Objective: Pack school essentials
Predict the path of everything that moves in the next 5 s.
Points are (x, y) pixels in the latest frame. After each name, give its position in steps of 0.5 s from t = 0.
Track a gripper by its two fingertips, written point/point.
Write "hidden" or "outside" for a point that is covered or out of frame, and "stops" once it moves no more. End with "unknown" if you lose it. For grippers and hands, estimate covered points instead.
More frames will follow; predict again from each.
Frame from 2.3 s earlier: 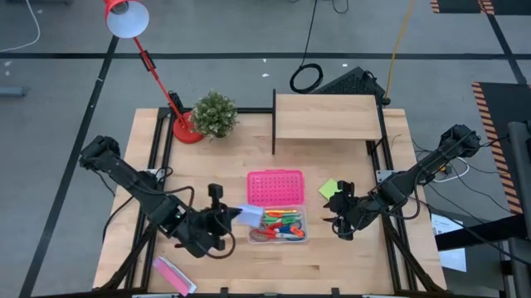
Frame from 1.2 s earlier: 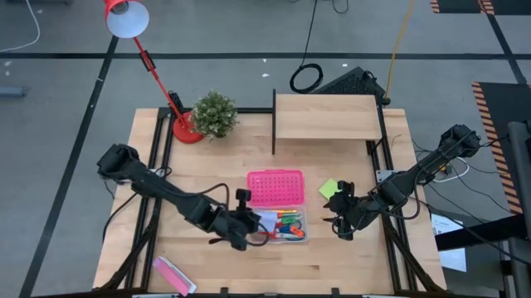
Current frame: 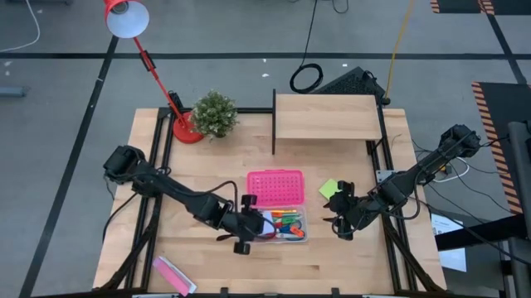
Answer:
green sticky note pad: (331, 190) (331, 190) (331, 190) (332, 191) (331, 190) (331, 189) (332, 189) (333, 189) (335, 187) (335, 189) (325, 199)
robot's left gripper: (263, 221)/(262, 231) (261, 221)/(260, 227) (258, 211)/(257, 218) (258, 211)/(257, 218) (258, 212)/(258, 218) (259, 209)/(258, 216) (259, 209)/(258, 215) (259, 209)/(258, 216) (259, 209)/(258, 216) (263, 210)/(262, 216) (277, 216)/(275, 223)
robot's right gripper: (323, 219)/(324, 208) (324, 213)/(325, 202) (330, 212)/(331, 201) (335, 210)/(335, 200) (324, 205)/(325, 196) (326, 202)/(328, 194) (335, 202)/(337, 193) (330, 201)/(333, 193) (336, 195)/(337, 192) (337, 197)/(337, 197) (327, 205)/(327, 205)

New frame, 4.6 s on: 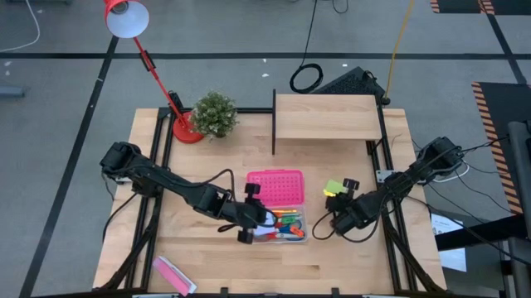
green sticky note pad: (334, 190) (323, 201) (311, 214) (300, 215) (293, 210) (290, 209) (288, 212) (289, 216) (290, 219) stops
robot's left gripper: (268, 211)/(267, 217) (280, 216)/(278, 224) (298, 208)/(296, 224) (296, 218)/(296, 219) (291, 209)/(290, 210) (287, 207)/(287, 208) (285, 207)/(285, 210) (272, 201)/(270, 214) (263, 196)/(264, 208) (263, 200)/(264, 210) (263, 203)/(263, 213)
robot's right gripper: (336, 199)/(336, 198) (325, 207)/(325, 207) (315, 218)/(315, 218) (307, 226)/(307, 225) (299, 223)/(301, 208) (298, 212)/(299, 207) (299, 214)/(299, 213) (300, 221)/(300, 220) (298, 217)/(298, 216) (298, 232)/(298, 223) (293, 231)/(292, 222)

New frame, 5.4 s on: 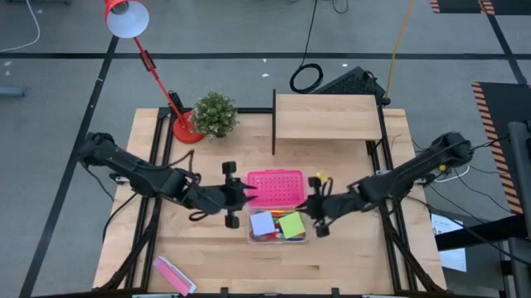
robot's left gripper: (258, 188)/(258, 196) (247, 190)/(247, 192) (236, 185)/(236, 186) (231, 187)/(231, 187) (221, 188)/(221, 188) (220, 190)/(220, 190) (220, 189)/(220, 189) (218, 190)/(218, 190) (210, 189)/(210, 189) (206, 182)/(206, 183) (207, 176)/(207, 177)
robot's right gripper: (294, 210)/(294, 209) (318, 191)/(318, 191) (321, 184)/(321, 184) (321, 179)/(321, 179) (324, 179)/(324, 179) (329, 180)/(329, 180) (333, 181)/(333, 181) stops

